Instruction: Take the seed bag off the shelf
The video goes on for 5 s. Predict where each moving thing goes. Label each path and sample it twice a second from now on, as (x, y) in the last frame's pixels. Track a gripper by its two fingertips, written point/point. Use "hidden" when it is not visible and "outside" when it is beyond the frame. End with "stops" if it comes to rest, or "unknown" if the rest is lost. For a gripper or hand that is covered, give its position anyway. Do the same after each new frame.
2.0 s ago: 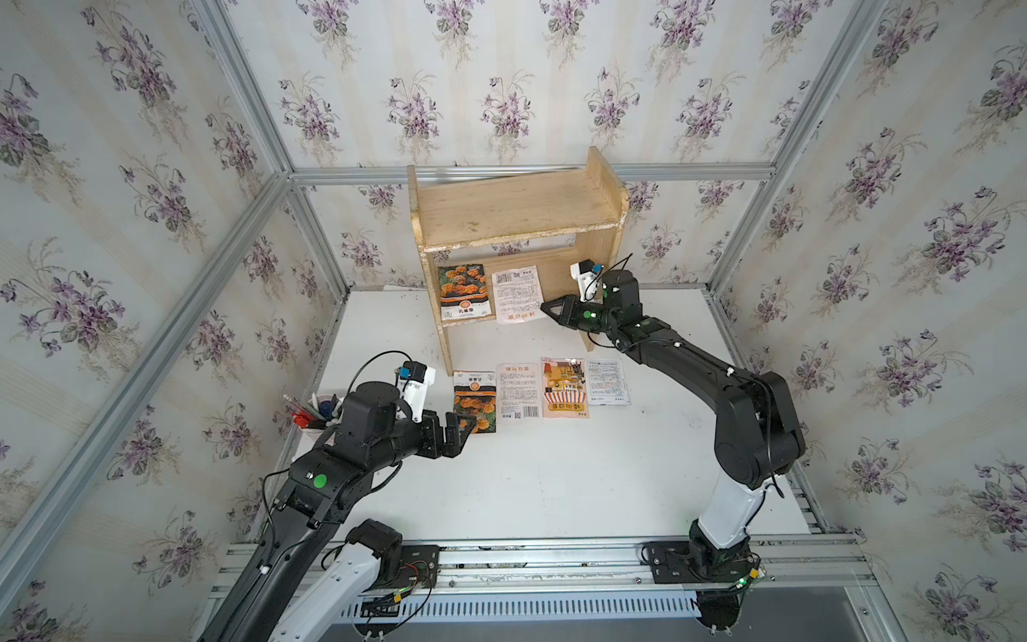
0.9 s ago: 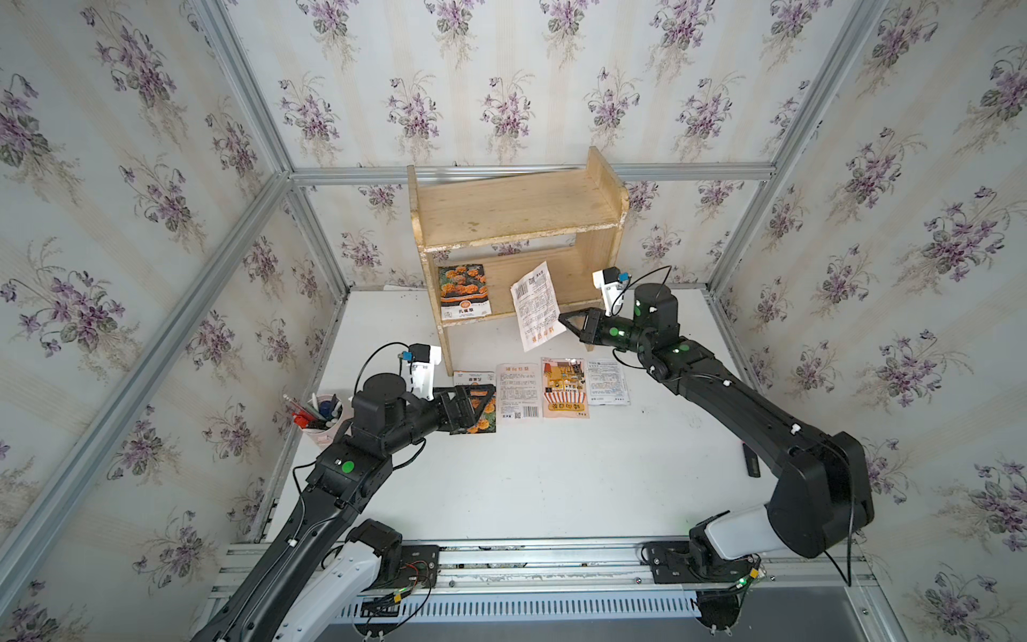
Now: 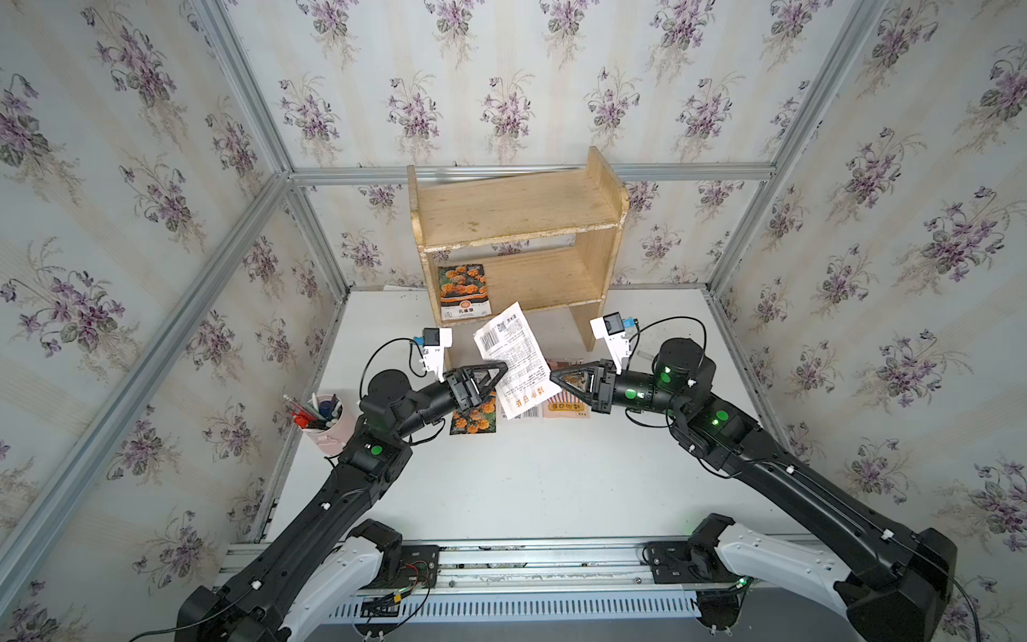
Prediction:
white seed bag with printed text: (518, 360) (515, 360) (523, 374) (531, 386) (539, 423) (523, 465) (510, 478) stops
robot's left gripper: (494, 369)/(506, 367) (501, 371)/(501, 371) (507, 382)/(507, 382) (496, 379)/(512, 385) (458, 398)/(493, 406) (431, 411)/(471, 422) (428, 415)/(468, 425) stops
robot's right gripper: (552, 375)/(552, 374) (554, 378)/(555, 376) (546, 375)/(550, 372) (553, 381)/(553, 380) (558, 431)/(559, 431) (537, 474)/(538, 474) (520, 478)/(521, 478) (518, 478)/(530, 480) (517, 451)/(538, 447) (503, 370)/(529, 361) (472, 317)/(509, 303)

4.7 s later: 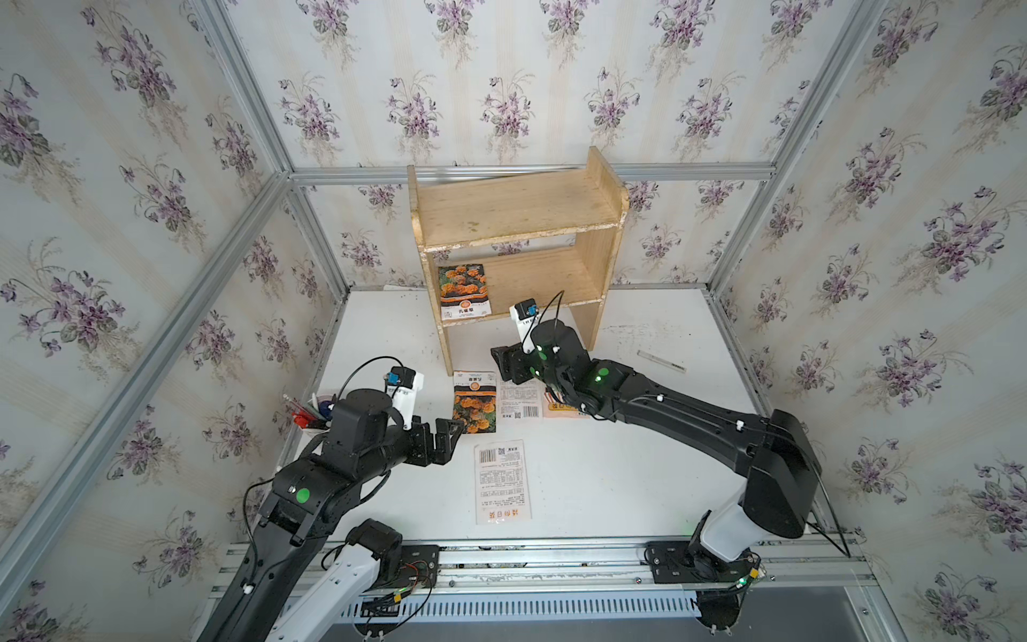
seed bag with orange flowers: (464, 292) (462, 292) (461, 292) (466, 296) (474, 301) (480, 303) (484, 302) (485, 302) (486, 303) (499, 324) (513, 344)
robot's left gripper: (421, 420)/(463, 425) (423, 423)/(464, 427) (420, 427)/(462, 431) (421, 430)/(463, 434) (425, 428)/(466, 433) (426, 427)/(466, 431) (428, 425)/(468, 432) (428, 425)/(468, 432) (428, 427)/(467, 433) (432, 428)/(470, 433) (450, 416)/(481, 411)
robot's right gripper: (493, 350)/(523, 339) (464, 307)/(501, 292) (450, 302)/(486, 288) (452, 307)/(487, 291) (472, 314)/(508, 297) (507, 295)/(542, 291) (523, 311)/(547, 317) (509, 309)/(527, 318) (499, 313)/(510, 318) (510, 316)/(511, 317) (543, 355)/(544, 355)

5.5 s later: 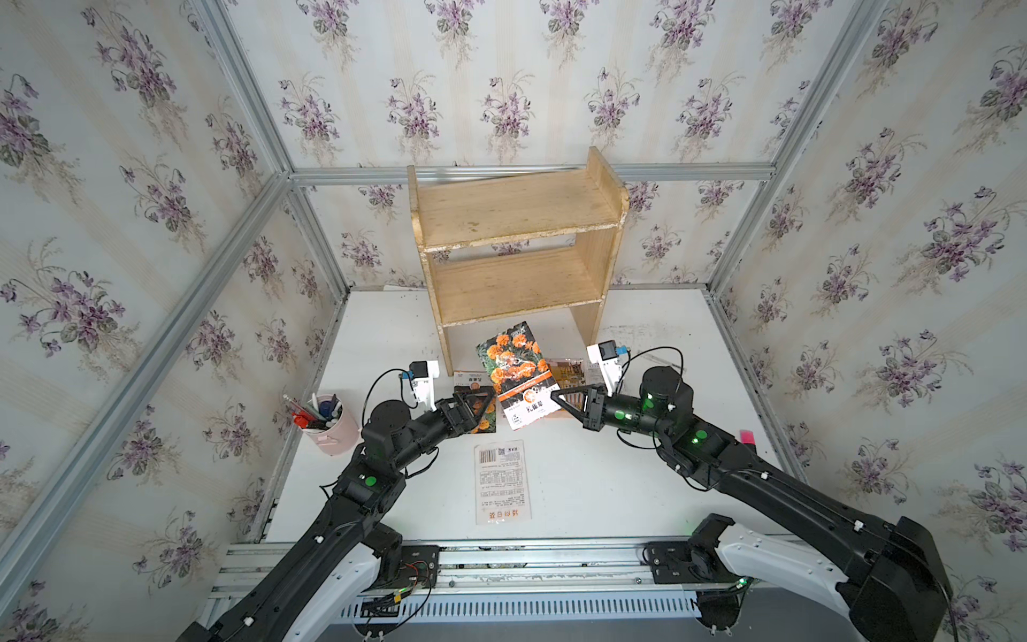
seed bag with orange flowers: (520, 374) (510, 384) (515, 392) (532, 435) (559, 452) (574, 462) stops
robot's left gripper: (476, 397)/(494, 391) (494, 391)/(498, 390) (502, 397)/(502, 397) (519, 438)/(520, 437) (548, 452)/(549, 452) (566, 463)/(568, 463) (555, 466)/(567, 466) (536, 458)/(574, 463) (489, 413)/(532, 419) (425, 388)/(468, 391) (382, 386)/(425, 385)
robot's right gripper: (551, 395)/(552, 395) (543, 404)/(544, 403) (546, 406)/(553, 403) (573, 433)/(601, 426) (585, 453)/(616, 449) (592, 443)/(624, 442) (606, 429)/(640, 431) (609, 416)/(645, 416) (619, 391)/(661, 394) (656, 374)/(698, 383) (646, 366)/(687, 369)

